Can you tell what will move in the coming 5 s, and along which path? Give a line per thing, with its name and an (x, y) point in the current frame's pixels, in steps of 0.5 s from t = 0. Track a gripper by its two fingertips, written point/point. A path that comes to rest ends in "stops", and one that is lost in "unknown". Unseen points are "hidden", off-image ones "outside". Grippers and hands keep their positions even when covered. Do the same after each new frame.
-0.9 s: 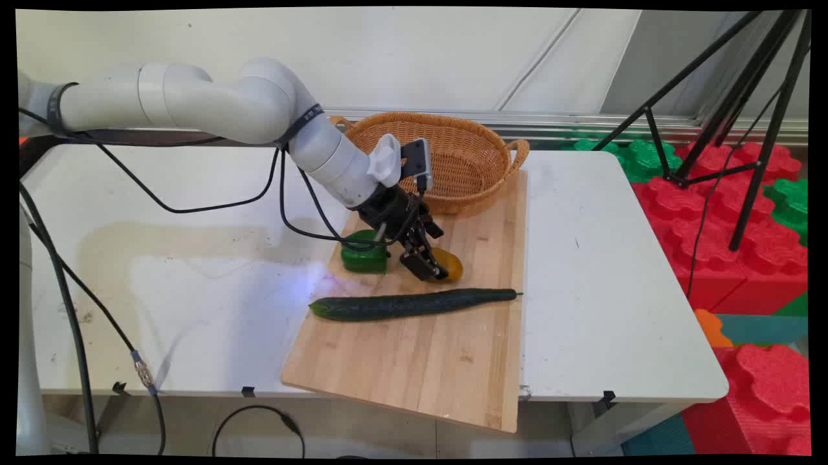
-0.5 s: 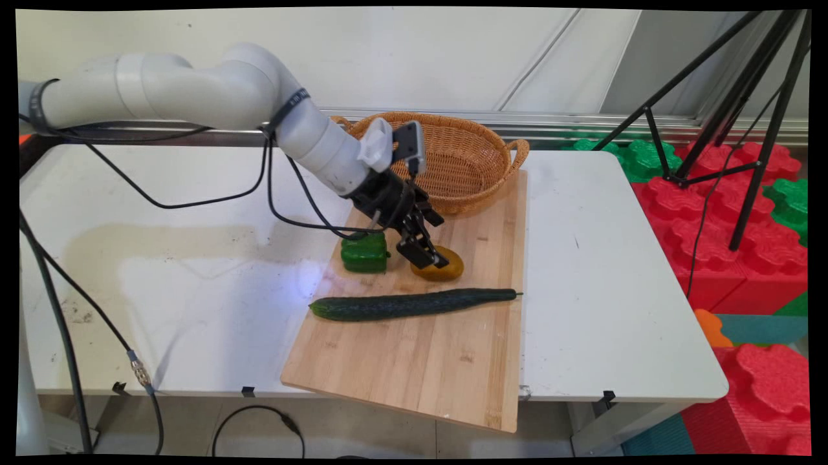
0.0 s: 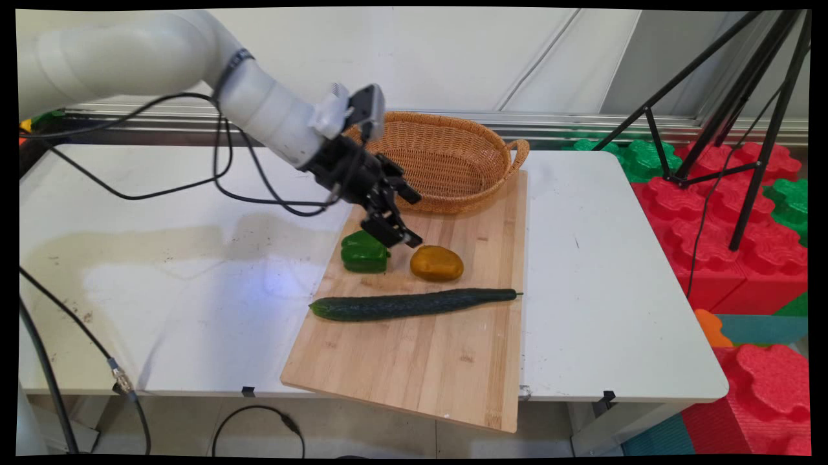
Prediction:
dark green cucumber: (409, 305) (409, 305) (409, 305) (409, 305) (409, 305) (409, 305) (409, 305) (410, 305) (410, 302) (406, 277) (403, 252)
black robot gripper: (418, 243)/(417, 199) (378, 230)/(380, 186) (339, 216)/(344, 173) (324, 223)/(331, 179) (320, 273)/(324, 227) (329, 305)/(333, 259) (340, 320)/(343, 278) (351, 321)/(353, 289) (359, 319)/(359, 295) (345, 296)/(346, 273) (331, 274)/(333, 250)

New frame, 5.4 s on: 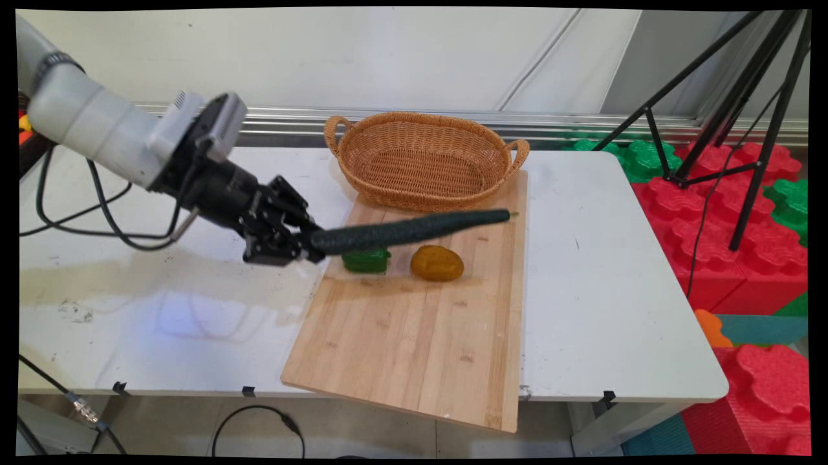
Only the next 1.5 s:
dark green cucumber: (400, 232) (394, 163) (399, 130) (411, 129)
black robot gripper: (320, 256)/(322, 232) (319, 192)/(320, 171) (333, 158)/(333, 137) (354, 151)/(354, 132)

